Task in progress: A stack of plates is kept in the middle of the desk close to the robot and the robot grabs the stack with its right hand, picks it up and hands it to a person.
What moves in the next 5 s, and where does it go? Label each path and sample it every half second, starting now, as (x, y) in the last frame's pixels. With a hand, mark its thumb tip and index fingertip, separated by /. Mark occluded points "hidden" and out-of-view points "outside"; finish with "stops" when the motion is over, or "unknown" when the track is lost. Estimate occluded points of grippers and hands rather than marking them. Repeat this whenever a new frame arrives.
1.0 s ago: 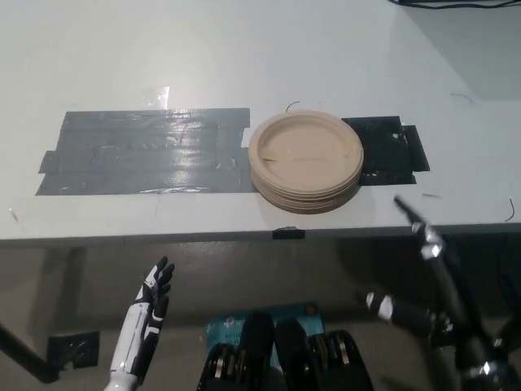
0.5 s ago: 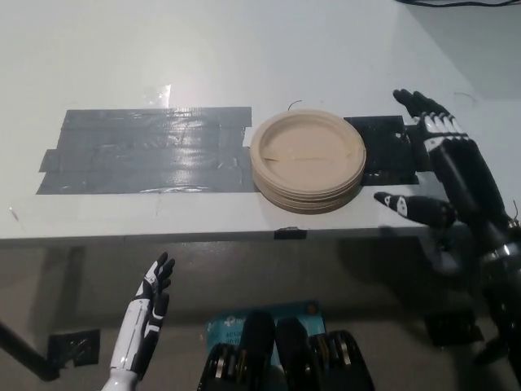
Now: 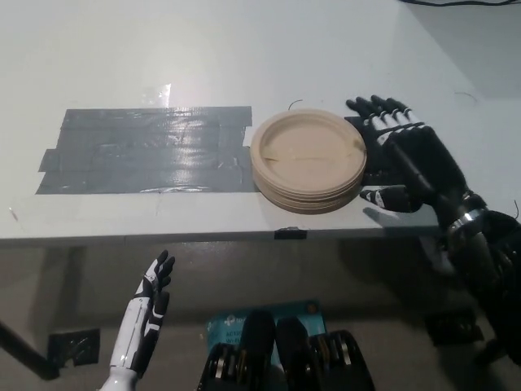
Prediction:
stack of beige plates: (307, 161) (307, 161) (307, 161) (304, 161) (301, 149) (301, 125) (309, 120) (298, 59) (297, 91) (284, 75) hidden
left robot hand: (165, 292)/(166, 251) (165, 291)/(166, 249) (165, 291)/(166, 248) (165, 291)/(166, 248) (165, 289)/(166, 247) (166, 284)/(166, 243) (168, 282)/(168, 241) (166, 278)/(167, 236) stops
right robot hand: (360, 194)/(346, 102) (354, 213)/(323, 130) (346, 210)/(315, 138) (339, 205)/(306, 142) (328, 193)/(305, 145) (313, 173)/(308, 135) (309, 165)/(312, 129) (301, 129)/(308, 87) (296, 149)/(300, 108) (282, 127)/(284, 87) (282, 161)/(269, 86)
human hand: outside outside outside outside outside outside outside outside (284, 64)/(234, 73) (273, 44)/(224, 55) outside

